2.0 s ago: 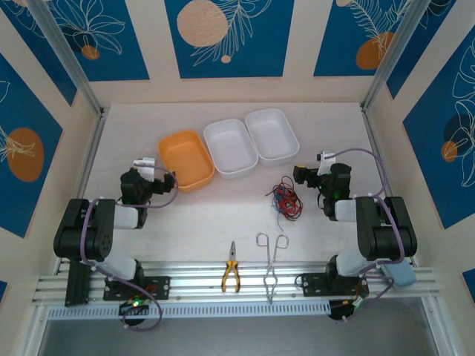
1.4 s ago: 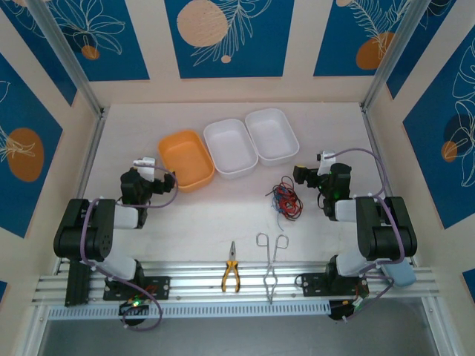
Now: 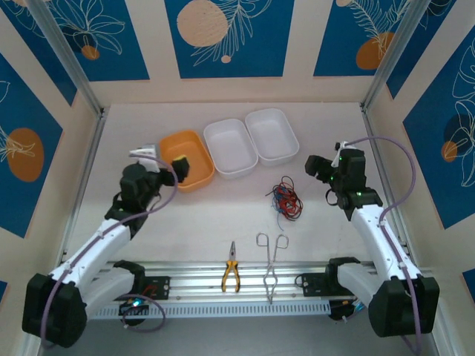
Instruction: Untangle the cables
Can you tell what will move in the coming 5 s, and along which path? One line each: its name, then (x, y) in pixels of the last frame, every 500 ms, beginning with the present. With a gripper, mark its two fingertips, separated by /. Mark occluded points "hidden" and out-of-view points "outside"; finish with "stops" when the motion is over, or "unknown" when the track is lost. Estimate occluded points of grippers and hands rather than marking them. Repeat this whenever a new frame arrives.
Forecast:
red cable: (286, 197) (286, 197) (286, 197) (286, 196) (286, 193) (288, 190) (292, 186) (295, 184) (298, 183) (303, 179) (300, 150)
red cable: (288, 202) (288, 202) (288, 202) (288, 201) (286, 199) (287, 197) (291, 192) (294, 191) (297, 193) (295, 199) (293, 202)
red cable: (286, 198) (286, 198) (286, 198) (285, 198) (284, 196) (285, 193) (289, 189) (292, 188) (293, 189) (290, 193) (286, 195)
tangled bundle of black, blue and red cables: (286, 201) (286, 201) (286, 201) (286, 201) (285, 200) (287, 198) (290, 193) (293, 192) (296, 195) (296, 200) (292, 202)
robot's left gripper: (158, 157)/(183, 157) (211, 174)/(234, 180) (219, 173)/(242, 179) (219, 175)/(242, 180) (236, 173)/(255, 182) (261, 183)/(276, 196) (268, 185)/(282, 196) (280, 182)/(295, 193) (282, 192)/(286, 194) (279, 199)/(279, 199) (269, 198)/(269, 198)
robot's right gripper: (313, 161)/(333, 167) (292, 194)/(306, 197) (290, 188)/(300, 189) (292, 188)/(293, 188) (293, 178)/(293, 178) (296, 173)/(296, 173) (303, 170)/(303, 170) (302, 168)/(302, 168) (309, 164)/(309, 164) (322, 150)/(323, 150) (332, 132)/(332, 132)

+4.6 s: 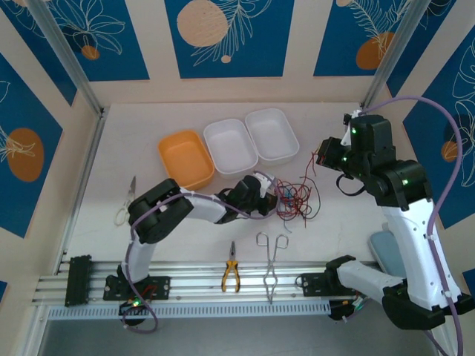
red cable: (304, 178) (299, 144) (294, 124) (289, 115) (282, 115) (273, 129) (272, 137) (272, 145) (272, 144) (271, 142) (270, 139)
robot's left gripper: (277, 199)/(277, 200) (267, 198)/(268, 198) (264, 199)/(264, 199) (253, 184)/(263, 190) (222, 169)/(247, 181) (208, 169)/(235, 180) (202, 171)/(229, 180) (202, 172)/(229, 181) (205, 174)/(231, 183) (209, 177)/(234, 186) (214, 173)/(239, 181)
robot's right gripper: (325, 147)/(325, 147) (330, 128)/(330, 128) (327, 107)/(327, 107) (307, 94)/(307, 94) (294, 90)/(294, 90) (284, 105)/(284, 105) (281, 121)/(281, 121) (278, 132)/(278, 132) (271, 138)/(272, 138) (272, 132)/(282, 134) (287, 146)/(300, 150)

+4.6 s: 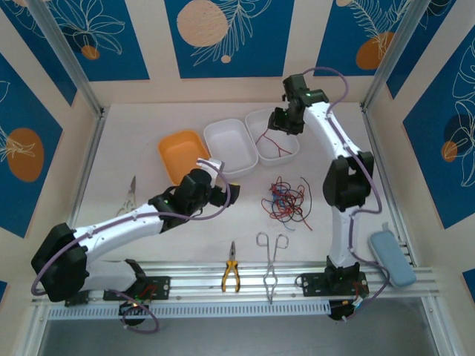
red cable: (291, 204) (291, 204) (291, 204) (291, 204) (291, 204) (291, 199) (291, 193) (291, 182) (292, 163) (283, 138) (277, 130)
robot's left gripper: (209, 176)/(234, 185) (217, 173)/(242, 182) (237, 181)/(259, 190) (238, 180)/(260, 189) (223, 176)/(247, 182) (213, 176)/(238, 180) (226, 179)/(248, 184) (241, 176)/(261, 185) (241, 175)/(260, 184) (225, 169)/(247, 178) (216, 168)/(240, 177)
robot's right gripper: (273, 128)/(285, 131) (291, 153)/(304, 158) (305, 187)/(314, 192) (305, 193)/(312, 197) (300, 190)/(306, 194) (299, 188)/(299, 188) (299, 172)/(299, 172) (306, 158)/(306, 158) (310, 137)/(310, 137) (299, 104)/(299, 105) (291, 83)/(291, 83)

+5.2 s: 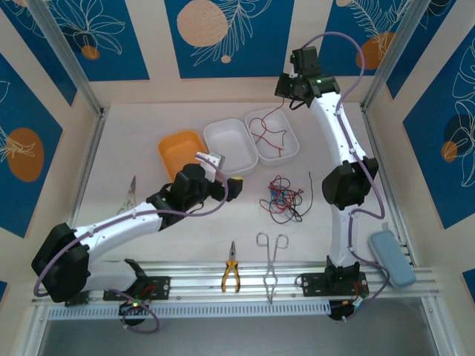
red cable: (274, 126) (275, 139) (275, 145) (275, 146) (275, 145) (274, 142) stops
robot's left gripper: (215, 169)/(239, 178) (213, 172)/(236, 181) (212, 172)/(236, 181) (212, 172)/(236, 181) (212, 172)/(236, 182) (212, 172)/(236, 182) (213, 174)/(236, 183) (236, 173)/(254, 182) (267, 171)/(280, 181) (280, 176)/(289, 184) (277, 189)/(278, 190)
robot's right gripper: (284, 88)/(284, 88) (278, 108)/(278, 108) (275, 125)/(275, 125) (274, 132)/(275, 132) (271, 131)/(278, 131) (274, 126)/(280, 127) (276, 131)/(284, 132) (291, 149)/(302, 152) (303, 166)/(327, 178) (317, 164)/(340, 181) (311, 170)/(323, 179)

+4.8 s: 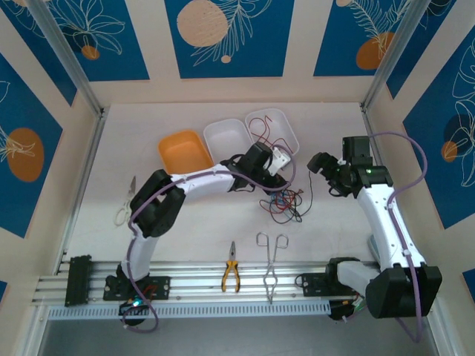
red cable: (282, 195) (280, 197) (278, 197) (276, 198) (276, 198) (276, 199) (276, 199) (276, 196) (277, 191) (277, 175) (280, 158)
robot's left gripper: (282, 182)/(285, 185) (276, 189)/(277, 189) (272, 188)/(273, 188) (266, 186)/(266, 186) stops
robot's right gripper: (315, 167)/(335, 182) (303, 178)/(311, 185) (295, 187)/(300, 191) (277, 186)/(282, 189) (278, 185)/(282, 187) (280, 189)/(285, 193) (280, 194)/(287, 198) (279, 197)/(279, 197) (277, 181)/(277, 181) (279, 165)/(279, 165) (289, 145)/(289, 145)

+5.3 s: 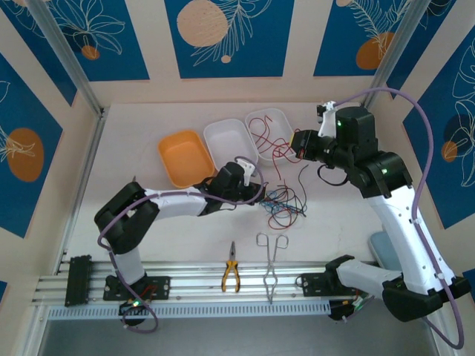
red cable: (285, 154) (279, 152) (274, 151) (274, 148) (281, 145) (287, 147) (296, 147) (299, 143) (291, 133) (283, 123) (278, 121)
robot's left gripper: (261, 189)/(265, 191) (255, 174)/(269, 181) (264, 159)/(276, 168) (272, 151)/(273, 152) (266, 163)/(267, 163) (253, 169)/(254, 169) (246, 159)/(251, 162) (234, 149)/(249, 156) (216, 165)/(235, 172) (211, 168)/(231, 175) (211, 170)/(232, 176)
robot's right gripper: (294, 138)/(294, 138) (293, 138)/(293, 138) (283, 132)/(283, 132) (282, 133)/(282, 133) (303, 120)/(303, 120) (322, 120)/(322, 120) (327, 124)/(327, 124) (313, 101)/(313, 101) (308, 67)/(308, 67) (289, 76)/(289, 76) (278, 77)/(278, 77)

